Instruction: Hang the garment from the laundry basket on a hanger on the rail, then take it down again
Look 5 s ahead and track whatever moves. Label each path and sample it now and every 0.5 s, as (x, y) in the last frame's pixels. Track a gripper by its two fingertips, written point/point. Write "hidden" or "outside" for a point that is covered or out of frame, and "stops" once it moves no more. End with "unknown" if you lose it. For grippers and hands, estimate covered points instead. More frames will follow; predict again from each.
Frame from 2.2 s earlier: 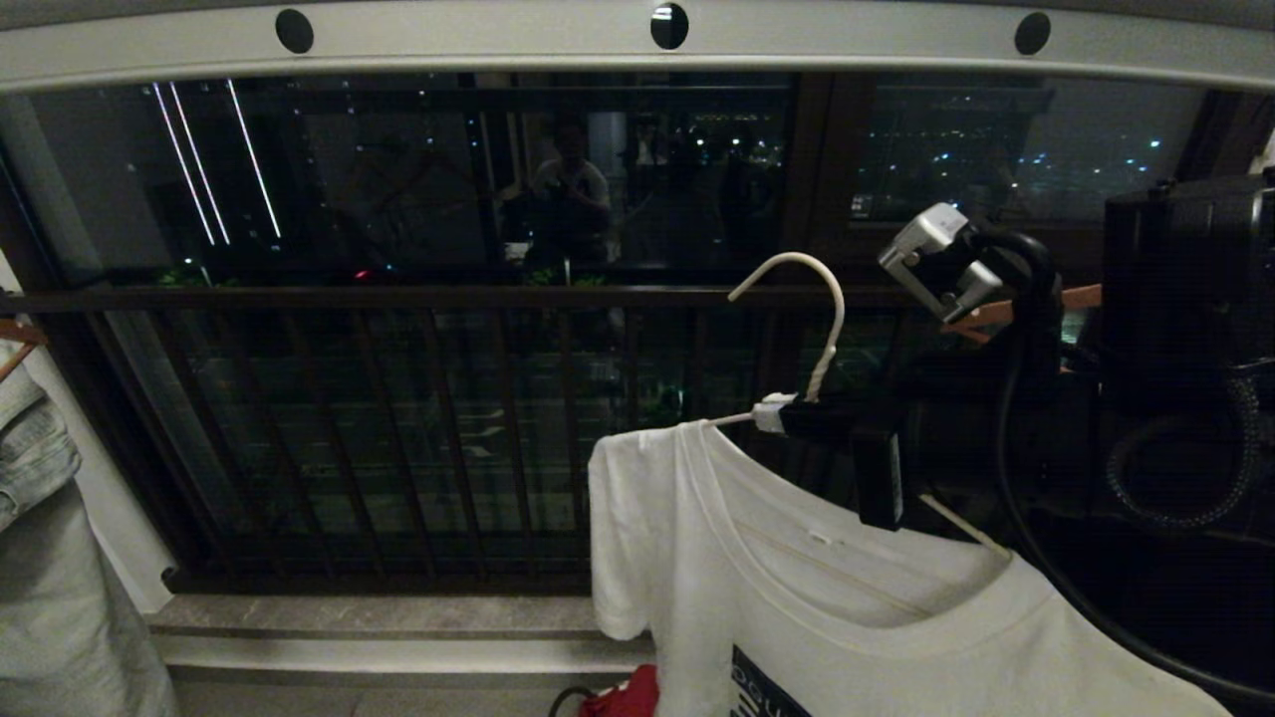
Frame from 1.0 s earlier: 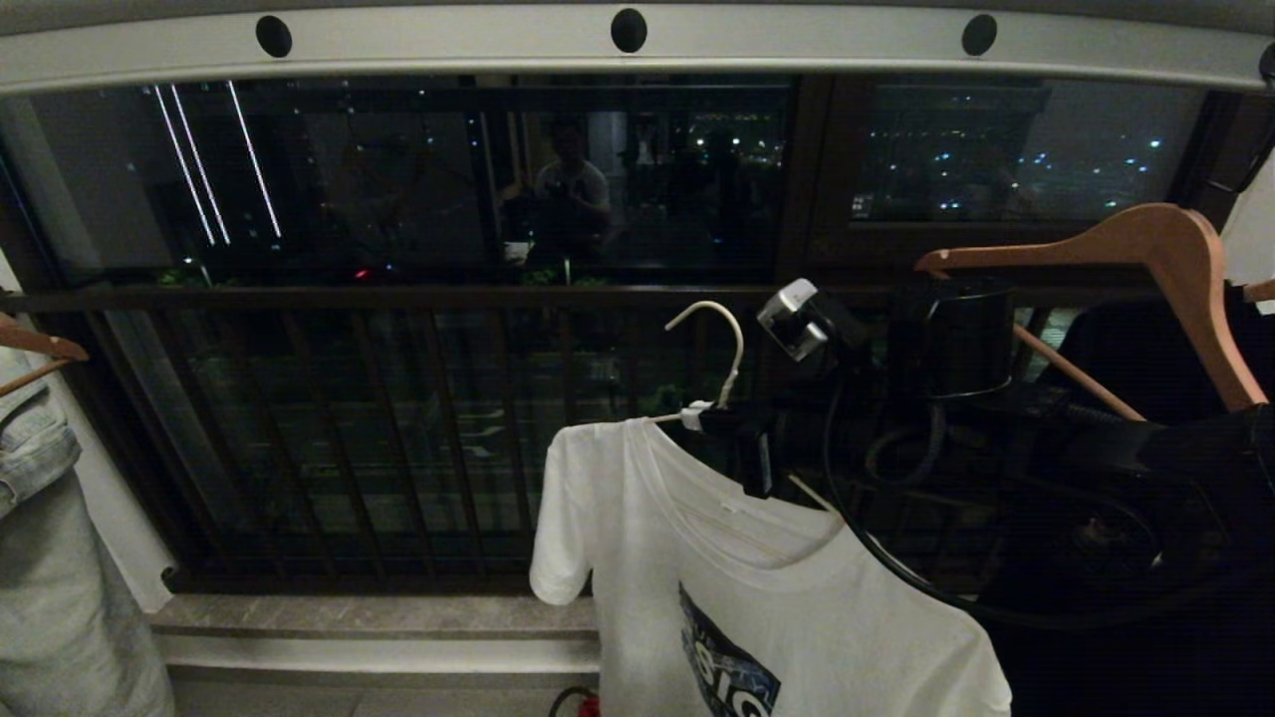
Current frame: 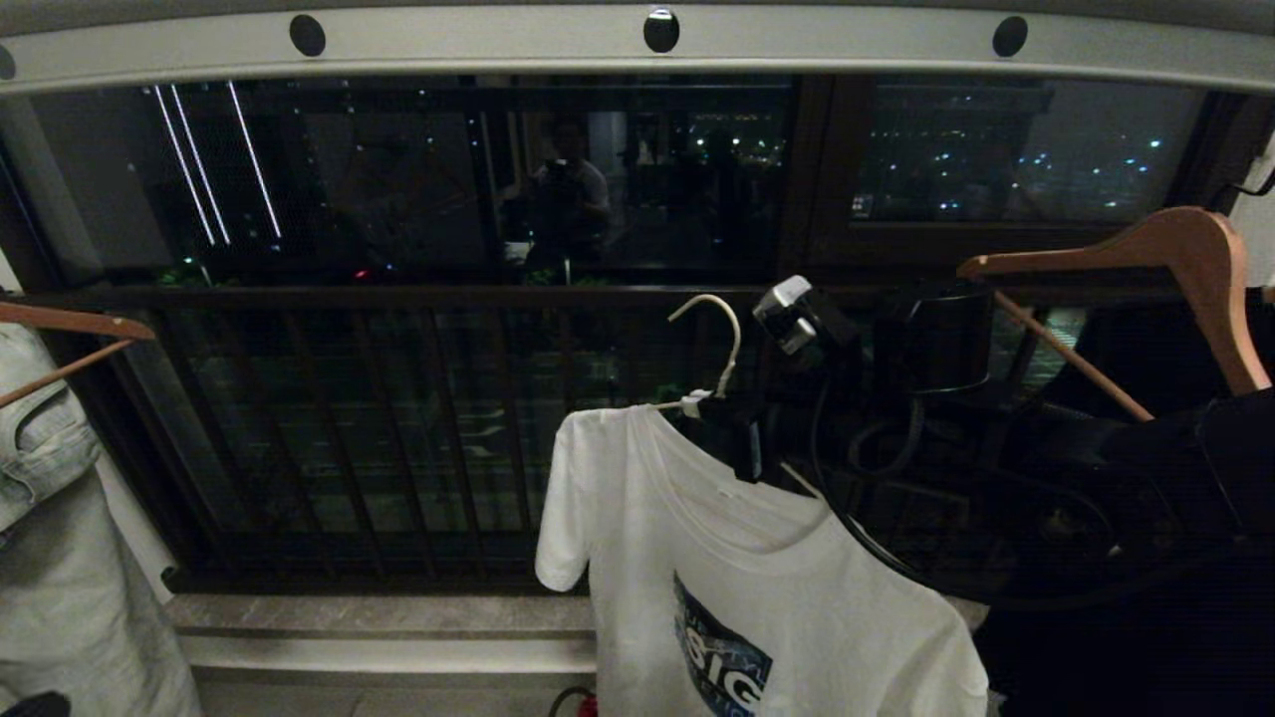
white printed T-shirt: (753, 607) (742, 589) (745, 579) (738, 585) (727, 589) (727, 590) (729, 590) (728, 587) (717, 582) (689, 567) (670, 556)
white wire hanger: (735, 462) (731, 443) (736, 435) (726, 443) (716, 451) (715, 452) (715, 452) (715, 448) (713, 448) (699, 447) (683, 447)
robot's left gripper: (64, 688)/(69, 691) (368, 549)/(371, 552) (577, 494)/(579, 496) (582, 449)/(630, 464) (568, 444)/(640, 466) (557, 421)/(638, 444) (540, 411)/(624, 438) (534, 407)/(607, 430) (568, 418)/(571, 419) (552, 392)/(554, 393) (539, 380)/(542, 380)
robot's right gripper: (687, 405)/(690, 403) (685, 386)/(689, 384) (695, 374)/(698, 372) (680, 386)/(683, 384) (668, 397)/(671, 396) (667, 398)/(671, 396) (666, 397)/(670, 395) (668, 393)/(672, 391) (670, 391)/(673, 390) (668, 401)/(672, 400) (669, 405)/(672, 404)

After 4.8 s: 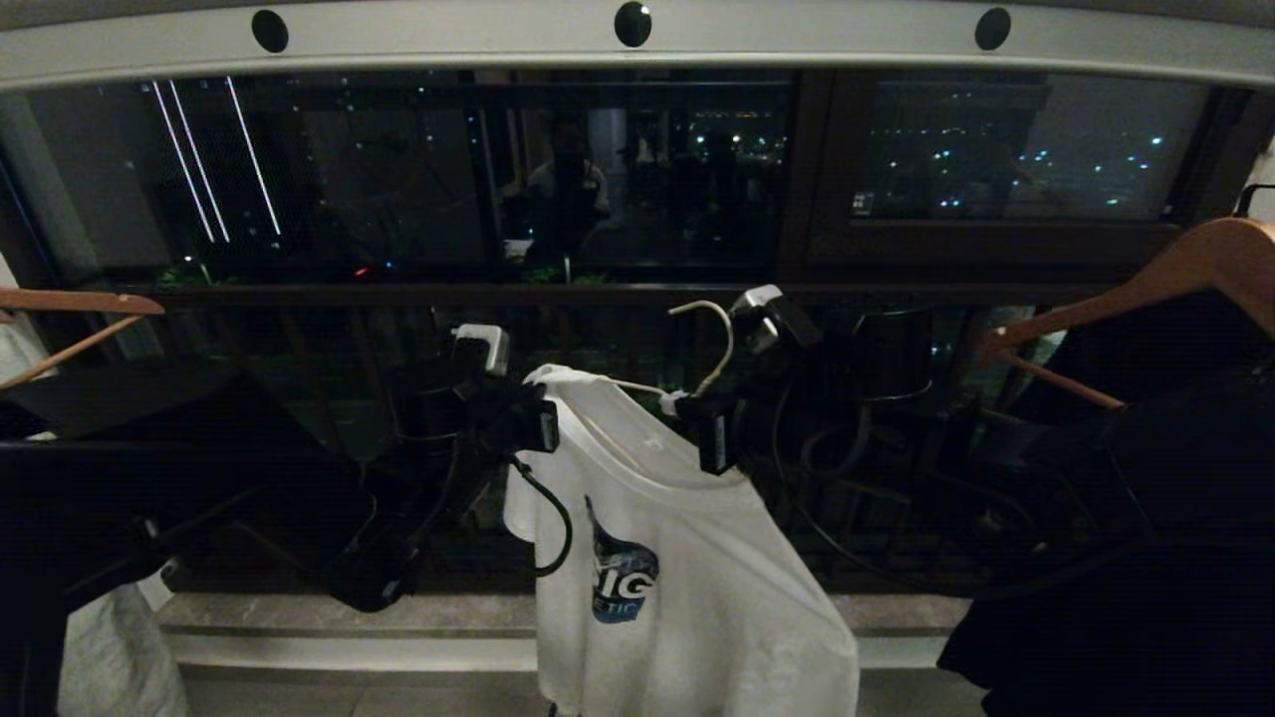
white printed T-shirt: (673, 558) (666, 554) (652, 546) (638, 538) (641, 546) (626, 549) (641, 564) (656, 579) (633, 604) (591, 626) (603, 654)
white wire hanger: (687, 448) (676, 446) (665, 450) (654, 454) (653, 460) (652, 454) (656, 445) (662, 434) (669, 404) (684, 393) (715, 366)
robot's left gripper: (538, 380)/(541, 381) (524, 359)/(527, 359) (501, 331)/(504, 330) (491, 336)/(494, 335) (486, 347)/(488, 346) (476, 353)/(479, 353) (502, 383)/(504, 382) (531, 414)/(534, 414) (545, 434)/(548, 434) (566, 459)/(569, 459) (593, 500)/(595, 501)
robot's right gripper: (669, 404)/(672, 403) (670, 405)/(673, 403) (670, 412)/(673, 410) (664, 430)/(667, 428) (664, 435)/(667, 433) (667, 433)/(670, 431) (664, 425)/(667, 423) (662, 406)/(666, 404) (667, 375)/(670, 373) (682, 365)/(685, 364) (710, 340)/(713, 339)

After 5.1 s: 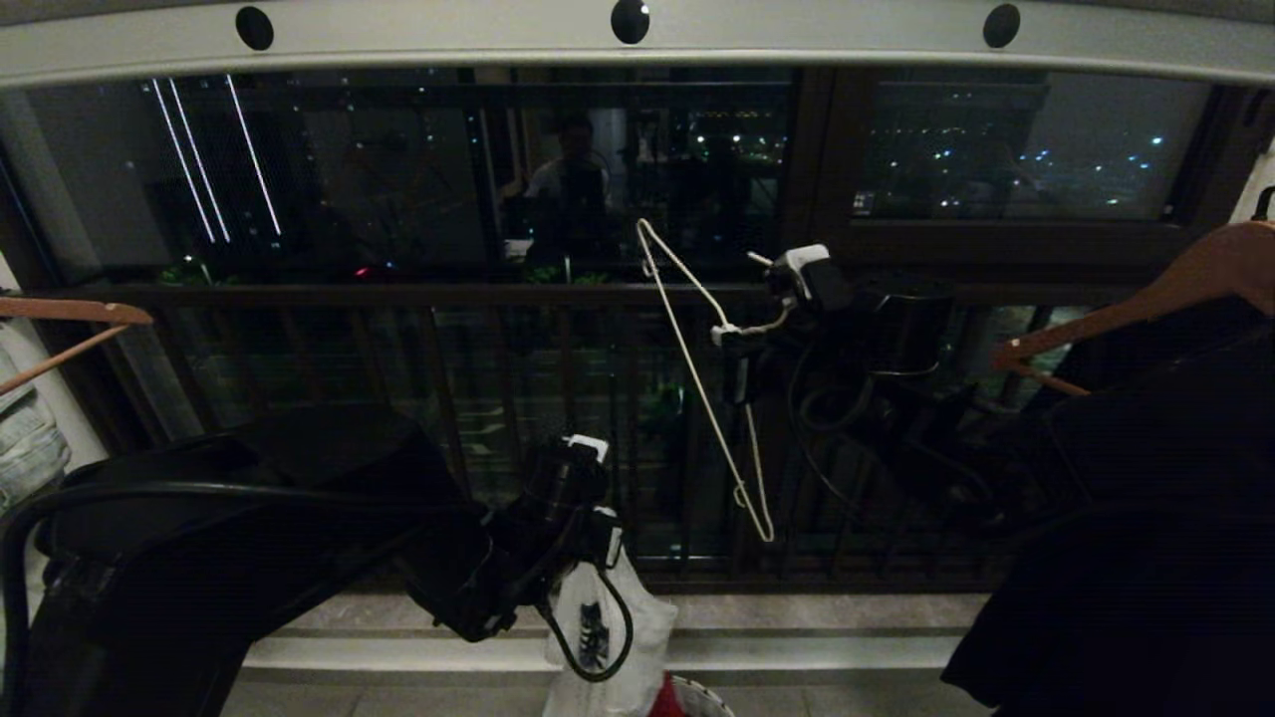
white printed T-shirt: (606, 657) (614, 672) (622, 687) (628, 698) stops
white wire hanger: (719, 363) (727, 354) (736, 346) (740, 343) (738, 361) (740, 395) (732, 376) (725, 357) (716, 334) (705, 302) (693, 270)
robot's left gripper: (594, 508)/(597, 508) (601, 560)/(603, 562) (622, 572)/(624, 574) (595, 576)/(632, 606) (564, 583)/(595, 608) (539, 537)/(541, 540) (455, 471)/(458, 474) (364, 418)/(368, 422) (312, 378)/(315, 382) (257, 319)/(261, 323) (218, 304)/(222, 307)
robot's right gripper: (716, 336)/(719, 335) (735, 316)/(738, 315) (740, 310)/(743, 310) (740, 310)/(744, 309) (735, 323)/(739, 323) (736, 367)/(739, 365) (749, 389)/(752, 388) (748, 342)/(753, 339) (675, 255)/(681, 254) (659, 223)/(665, 222) (661, 189)/(666, 188)

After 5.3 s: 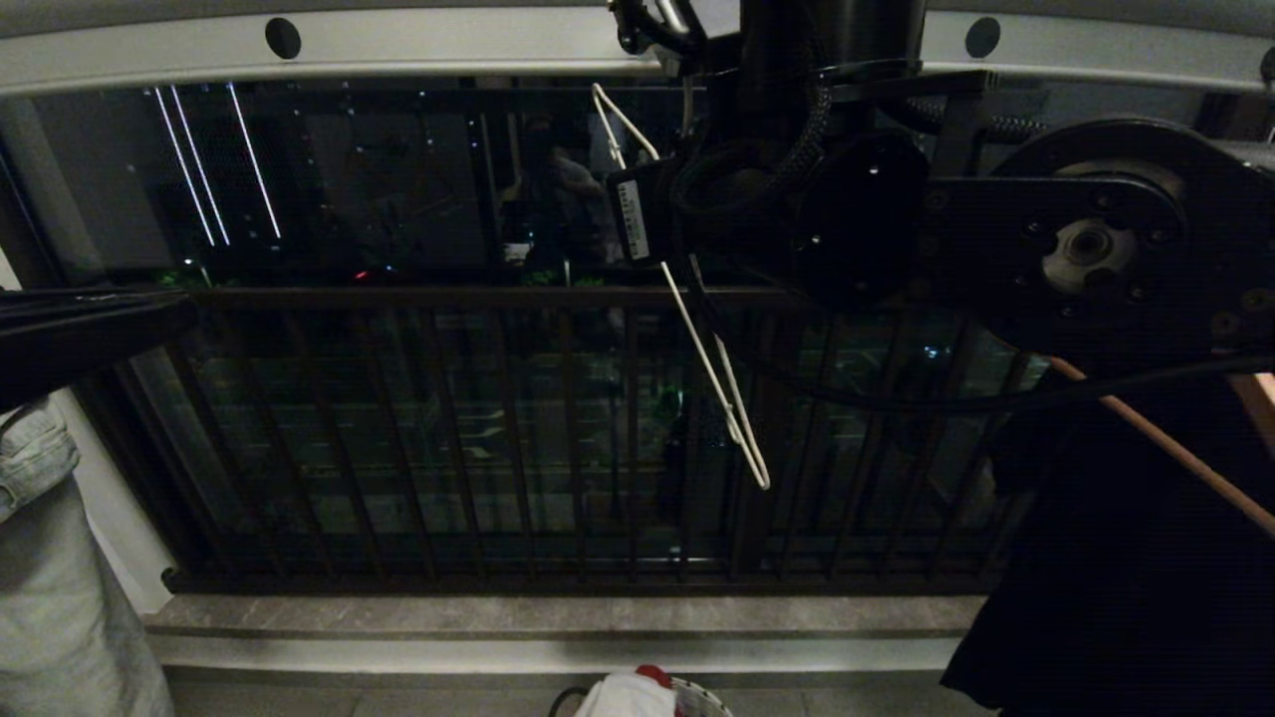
white wire hanger: (685, 249) (685, 245) (696, 244) (705, 243) (707, 246) (713, 255) (708, 270) (698, 323) (722, 324) (690, 317) (687, 309)
robot's left gripper: (196, 295)/(200, 298) (194, 295)/(197, 299) (188, 295)/(191, 299) (183, 298)/(186, 302) (183, 301)/(186, 305) (179, 301)/(182, 305) (174, 299)/(178, 303) (184, 306)/(187, 310) (170, 295)/(173, 299) (225, 311)/(229, 315) (283, 350)/(287, 354)
robot's right gripper: (657, 193)/(663, 191) (654, 192)/(659, 190) (658, 194)/(663, 192) (675, 194)/(680, 192) (670, 198)/(675, 196) (672, 202)/(677, 200) (659, 205)/(690, 187) (621, 210)/(709, 162) (634, 216)/(760, 161) (755, 188)/(912, 122) (952, 187)/(1007, 159)

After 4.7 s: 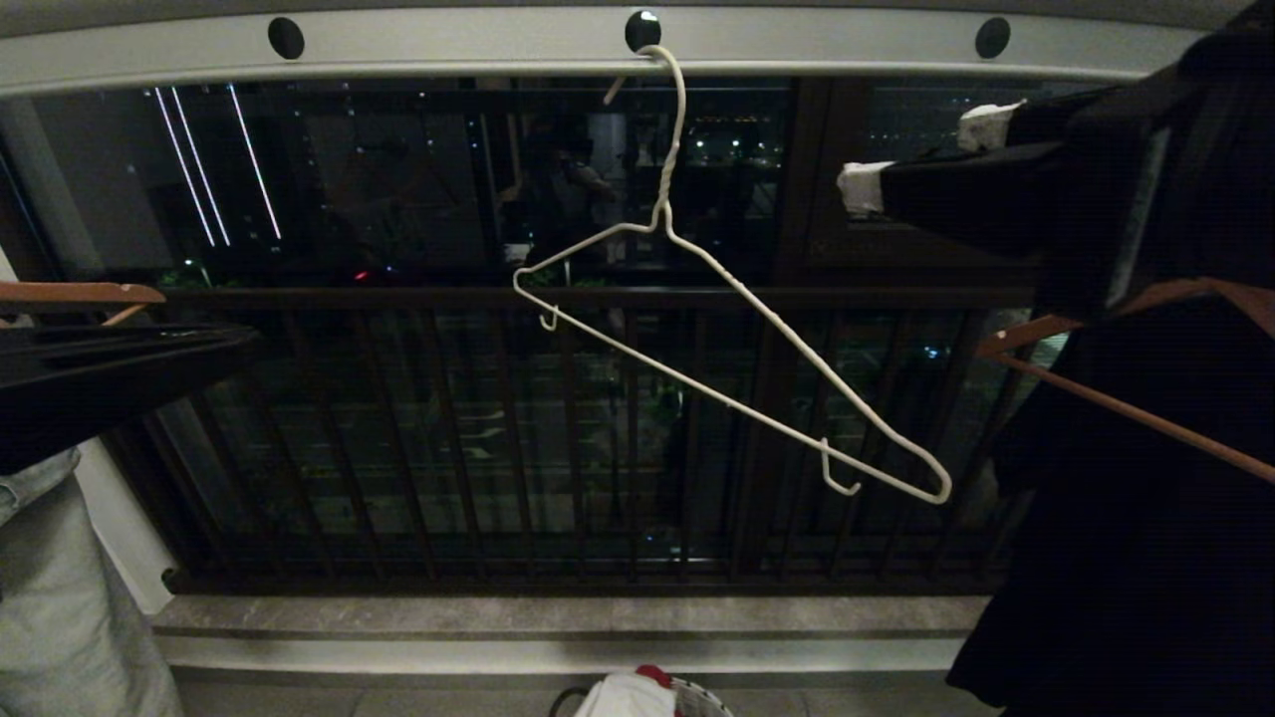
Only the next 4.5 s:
white wire hanger: (707, 305) (673, 312) (693, 295) (687, 296) (705, 309) (687, 314) (697, 338) (667, 331) (687, 351) (644, 336)
robot's left gripper: (262, 331)/(266, 334) (285, 378)/(288, 382) (186, 490)/(191, 494) outside outside outside outside outside outside outside
robot's right gripper: (853, 194)/(960, 144) (1020, 184)/(1023, 183) outside outside outside outside outside stops

